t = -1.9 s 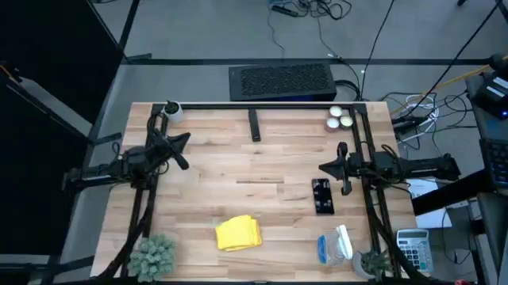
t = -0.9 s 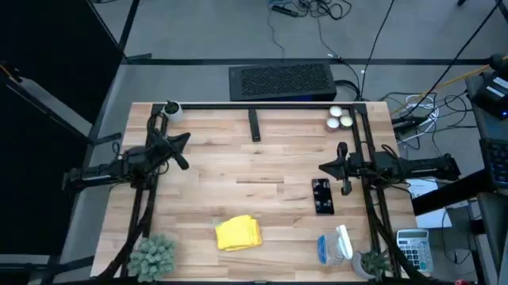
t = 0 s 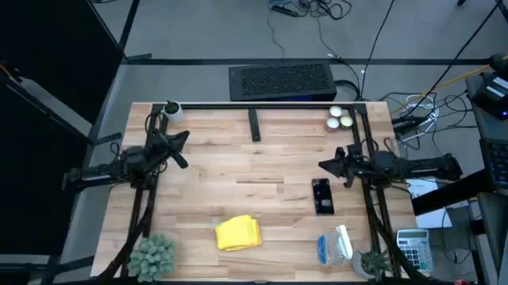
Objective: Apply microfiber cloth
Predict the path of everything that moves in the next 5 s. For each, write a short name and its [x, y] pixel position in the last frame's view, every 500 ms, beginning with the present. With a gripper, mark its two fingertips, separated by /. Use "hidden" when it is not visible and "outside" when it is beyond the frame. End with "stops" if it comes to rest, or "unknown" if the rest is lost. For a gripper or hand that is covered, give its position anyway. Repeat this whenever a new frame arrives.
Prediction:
black smartphone: [323, 196] [323, 196] [322, 196] [310, 189] [292, 180] [287, 182] [287, 182] [292, 182] [295, 182] [298, 172] [302, 160]
left gripper: [189, 131]/[190, 132] [192, 135]/[193, 136] [197, 141]/[197, 143] [206, 144]/[206, 146] [221, 147]/[221, 149] [251, 159]/[251, 161] [270, 169]/[270, 171] [280, 175]/[280, 177] [287, 177]/[287, 180] [279, 167]/[279, 169] [278, 166]/[278, 169]
right gripper: [318, 163]/[318, 165] [328, 165]/[329, 168] [320, 182]/[322, 185] [309, 182]/[310, 185] [297, 176]/[298, 179] [294, 181]/[295, 185] [295, 182]/[296, 186] [298, 179]/[299, 185] [298, 178]/[300, 183] [300, 171]/[300, 174] [299, 161]/[299, 163]

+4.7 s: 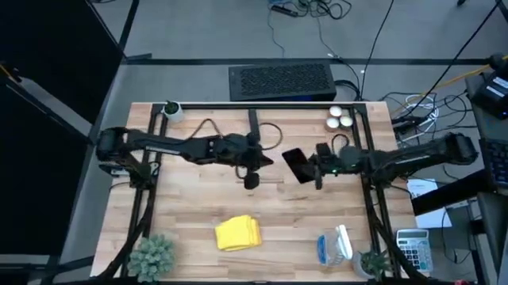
black smartphone: [299, 165] [304, 157] [296, 158] [289, 160] [283, 167] [281, 181] [283, 201] [283, 215] [275, 229] [275, 237] [283, 229]
clear spray bottle: [334, 247] [334, 247] [334, 247] [334, 247] [334, 247] [334, 247] [332, 247] [321, 251] [308, 252] [303, 252] [298, 248]
left gripper: [274, 161]/[274, 163] [281, 170]/[281, 173] [285, 168]/[285, 172] [288, 165]/[288, 172] [289, 170]/[289, 177] [284, 185]/[284, 189] [285, 206]/[284, 208] [285, 221]/[284, 223] [276, 234]/[275, 236] [279, 241]/[278, 243] [286, 234]/[286, 236]
right gripper: [302, 167]/[302, 169] [297, 157]/[297, 159] [295, 158]/[295, 163] [294, 159]/[294, 168] [307, 172]/[307, 182] [341, 206]/[343, 212] [346, 235]/[349, 241] [331, 246]/[333, 253] [321, 247]/[323, 257] [321, 250]/[320, 260] [309, 249]/[308, 260]

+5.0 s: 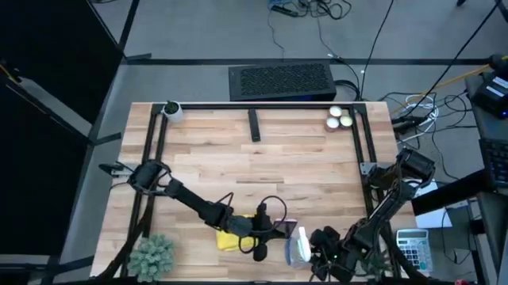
black smartphone: [283, 229] [278, 224] [268, 213] [264, 209] [264, 207] [266, 202] [268, 196] [269, 192] [271, 192] [278, 193] [288, 195]
left gripper: [286, 234]/[286, 236] [277, 226]/[277, 229] [267, 216]/[267, 219] [264, 212]/[264, 215] [264, 210]/[264, 213] [265, 206]/[265, 208] [267, 201]/[267, 203] [269, 197]/[269, 199] [272, 197]/[272, 200] [280, 198]/[280, 201] [291, 201]/[291, 203]
right gripper: [309, 249]/[308, 260] [314, 251]/[312, 261] [309, 231]/[308, 247] [308, 220]/[306, 242] [311, 221]/[310, 247] [319, 227]/[320, 255] [317, 228]/[317, 256] [307, 228]/[309, 259] [294, 223]/[298, 254] [290, 221]/[294, 251] [290, 222]/[292, 249]

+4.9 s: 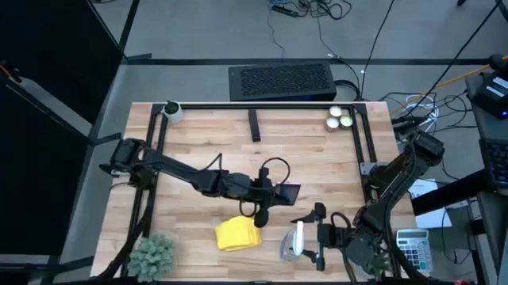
black smartphone: [287, 194] [293, 199] [293, 199] [290, 196] [278, 189] [267, 192] [262, 203] [247, 199] [233, 213] [225, 214] [223, 215]
clear spray bottle: [293, 243] [293, 242] [292, 241] [294, 239] [298, 237] [297, 234] [293, 229] [291, 192] stops
left gripper: [290, 199]/[290, 202] [296, 206]/[296, 208] [297, 205]/[297, 208] [292, 201]/[292, 203] [278, 193]/[278, 195] [264, 195]/[264, 197] [258, 207]/[258, 209] [240, 202]/[240, 204] [227, 215]/[228, 218] [221, 219]/[222, 221] [220, 221]/[221, 223]
right gripper: [290, 222]/[293, 249] [290, 222]/[291, 248] [290, 221]/[290, 247] [295, 219]/[295, 244] [310, 225]/[312, 249] [311, 244]/[313, 265] [287, 258]/[288, 280] [305, 219]/[298, 239] [268, 244]/[268, 268] [252, 235]/[253, 249] [245, 230]/[246, 236]

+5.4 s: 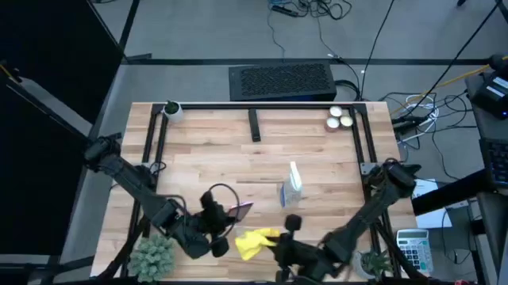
black smartphone: [239, 212] [253, 207] [253, 215] [253, 220] [256, 220] [259, 213] [259, 218] [259, 220] [260, 219] [259, 216] [257, 212]
yellow microfiber cloth: [255, 242] [253, 224] [257, 209] [255, 218] [253, 233] [253, 227] [252, 229] [259, 220] [253, 235] [255, 234] [257, 233]
left gripper: [236, 218]/[237, 220] [252, 212]/[252, 215] [253, 222]/[253, 224] [254, 227]/[254, 230] [255, 225]/[255, 228] [258, 219]/[258, 222] [257, 224]/[257, 226] [257, 226]/[257, 228] [259, 225]/[259, 227] [258, 222]/[258, 224] [257, 219]/[257, 221]
right gripper: [265, 237]/[266, 245] [260, 216]/[259, 224] [267, 202]/[264, 210] [266, 211]/[263, 220] [261, 222]/[260, 231] [257, 215]/[254, 223] [257, 218]/[255, 227] [269, 215]/[269, 226] [264, 226]/[264, 235] [265, 224]/[264, 234] [266, 222]/[265, 232]

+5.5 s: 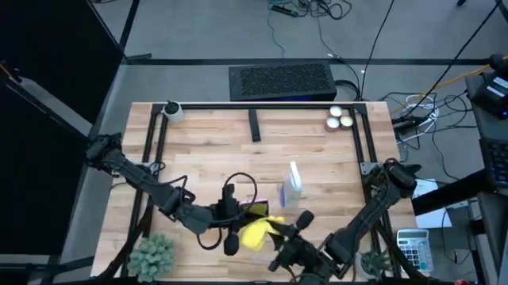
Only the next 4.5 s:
black smartphone: [255, 209] [254, 215] [255, 206] [252, 209] [250, 212] [251, 216] [251, 220] stops
yellow microfiber cloth: [260, 232] [258, 234] [252, 226] [254, 225] [255, 226] [255, 234] [256, 241] [263, 239] [265, 238] [257, 242]
left gripper: [256, 215]/[256, 218] [253, 221]/[253, 223] [255, 212]/[255, 215] [252, 215]/[252, 217] [249, 218]/[249, 220] [250, 221]/[250, 224] [250, 224]/[250, 227] stops
right gripper: [268, 221]/[266, 231] [267, 227]/[267, 238] [260, 223]/[257, 230] [263, 220]/[262, 229] [265, 220]/[265, 231] [264, 229]/[267, 241] [265, 235]/[269, 248] [273, 231]/[276, 244] [275, 229]/[278, 242] [266, 234]/[268, 245]

